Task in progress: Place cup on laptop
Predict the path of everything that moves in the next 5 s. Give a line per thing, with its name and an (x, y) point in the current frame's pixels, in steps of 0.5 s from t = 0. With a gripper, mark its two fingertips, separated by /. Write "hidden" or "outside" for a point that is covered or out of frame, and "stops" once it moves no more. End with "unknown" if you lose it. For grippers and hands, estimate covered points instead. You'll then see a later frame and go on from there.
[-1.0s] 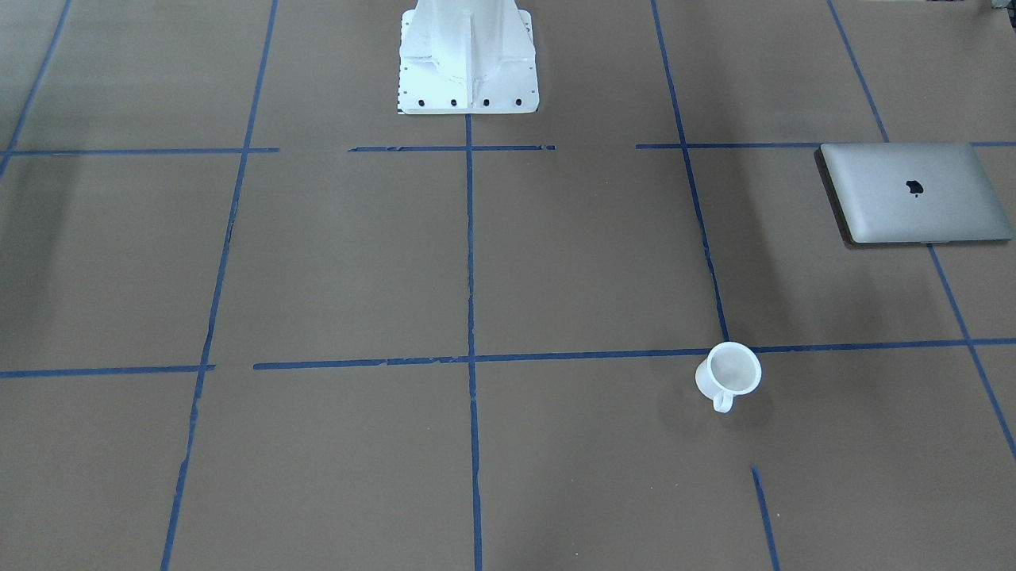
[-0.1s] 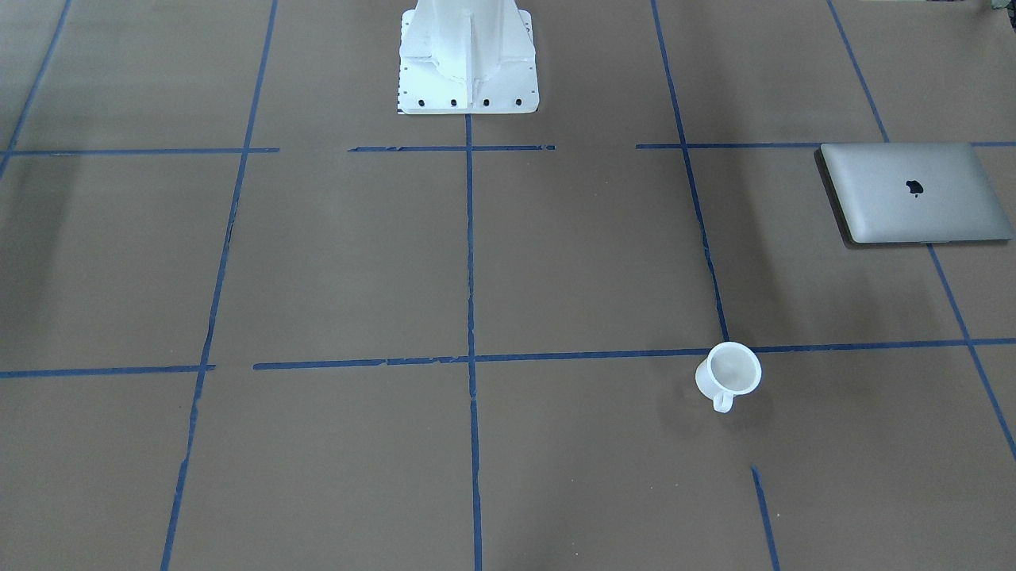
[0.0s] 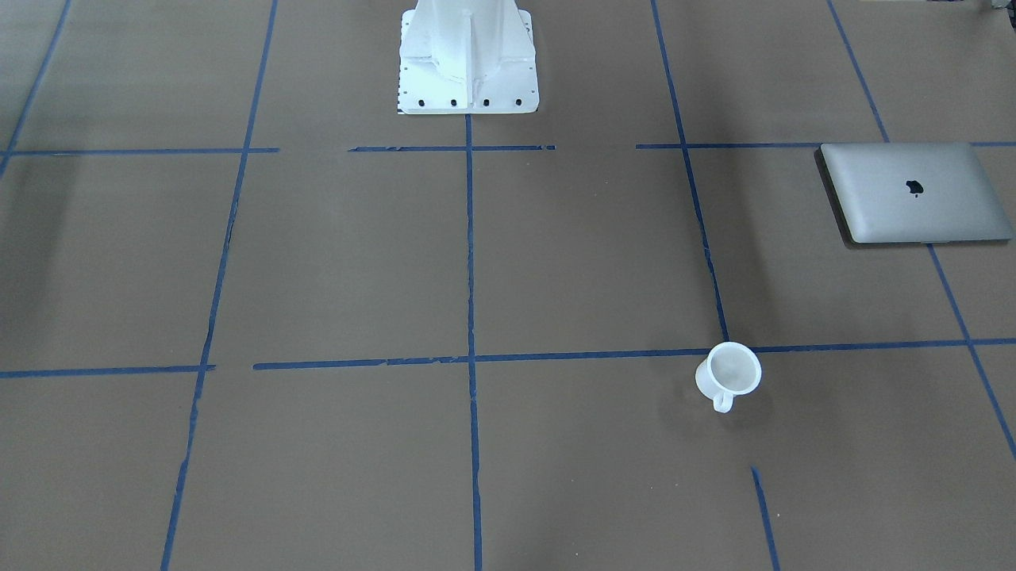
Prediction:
white cup: (727, 374) (727, 374) (727, 374) (728, 373) (729, 370) (730, 368) (761, 358) (825, 334) (901, 253) (961, 185) (949, 180)
robot's left gripper: outside outside/(966, 240) (899, 347)/(833, 323) (785, 398)/(722, 378) (755, 405)/(699, 388) (730, 403)/(705, 396) (736, 405)/(726, 402) (831, 378)/(820, 378) (935, 300)/(924, 300) (963, 217)/(954, 216) (963, 192)/(955, 192)

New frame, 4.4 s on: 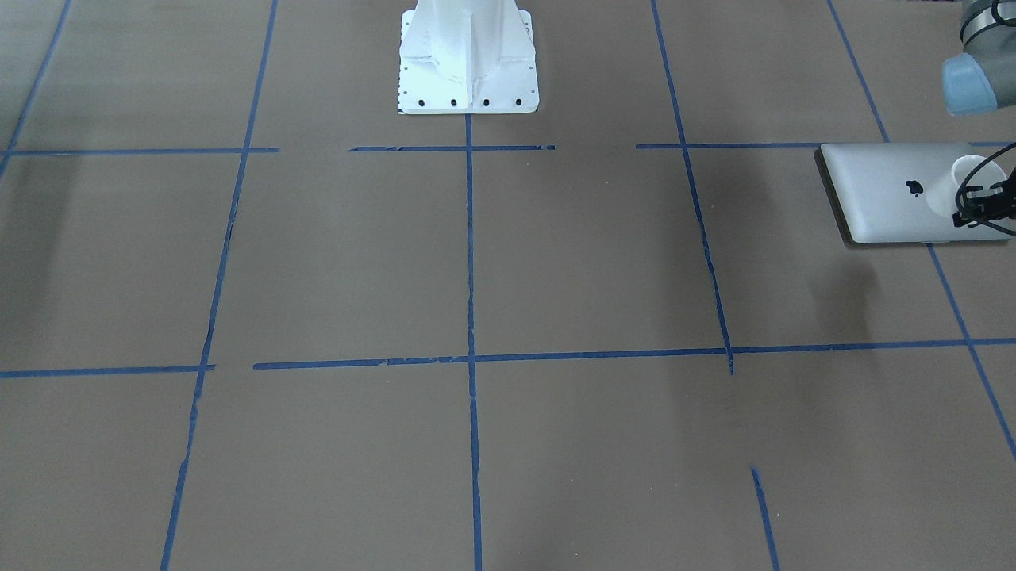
white cup: (964, 186) (952, 181) (939, 176) (929, 173) (925, 174) stops
robot's left gripper: (963, 227)/(953, 227) (963, 191)/(955, 191) (958, 200)/(950, 200) (929, 204)/(921, 204) (924, 204)/(915, 204) (936, 204)/(909, 204) (989, 201)/(942, 198) outside outside outside outside

